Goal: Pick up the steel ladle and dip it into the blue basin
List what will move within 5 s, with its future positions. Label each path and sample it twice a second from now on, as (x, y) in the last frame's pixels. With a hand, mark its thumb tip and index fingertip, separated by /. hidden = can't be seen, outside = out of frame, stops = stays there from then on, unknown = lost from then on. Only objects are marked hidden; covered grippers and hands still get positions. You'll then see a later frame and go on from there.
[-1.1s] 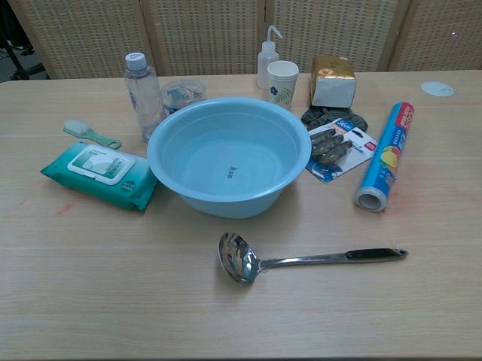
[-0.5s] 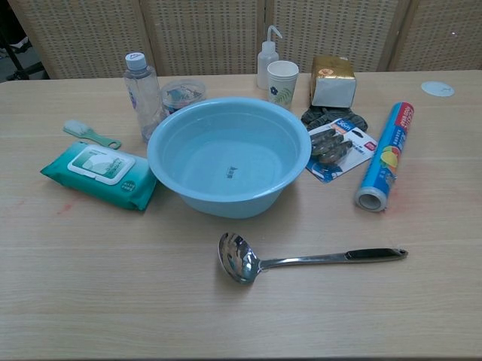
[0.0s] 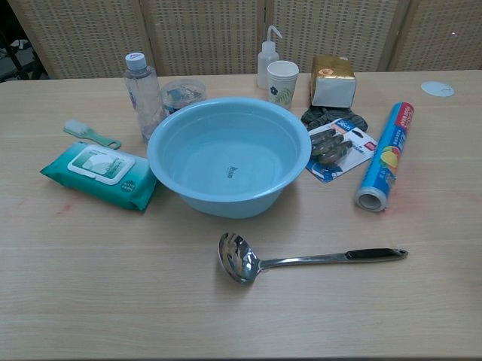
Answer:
steel ladle with black handle: (301, 260) (301, 260) (301, 260) (301, 260) (301, 260) (299, 262) (296, 273) (307, 273) (329, 240) (374, 176) (346, 105)
grey robot hand with black fingers: outside (442, 264)/(401, 215) (411, 266)/(384, 236) (391, 264)/(369, 239) (375, 267)/(357, 247) (362, 266)/(352, 254) (360, 265)/(350, 255) (373, 254)/(363, 245) (398, 228)/(388, 220) (444, 158)/(435, 150) (413, 74)/(405, 66)

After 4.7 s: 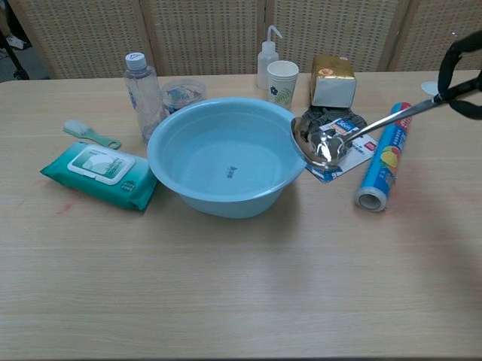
steel ladle with black handle: (377, 125) (325, 91) (297, 84) (282, 94) (278, 104) (271, 119) (271, 130) (287, 123) (293, 113) (282, 103) (274, 96)
grey robot hand with black fingers: (452, 104)/(444, 96) (387, 54)/(380, 47) (347, 43)/(340, 34) (321, 50)/(313, 41) (313, 66)/(305, 58) (306, 83)/(299, 76) (311, 95)/(303, 87) (325, 87)/(318, 77) (326, 70)/(319, 61) (320, 60)/(314, 51) (315, 51)/(309, 42)

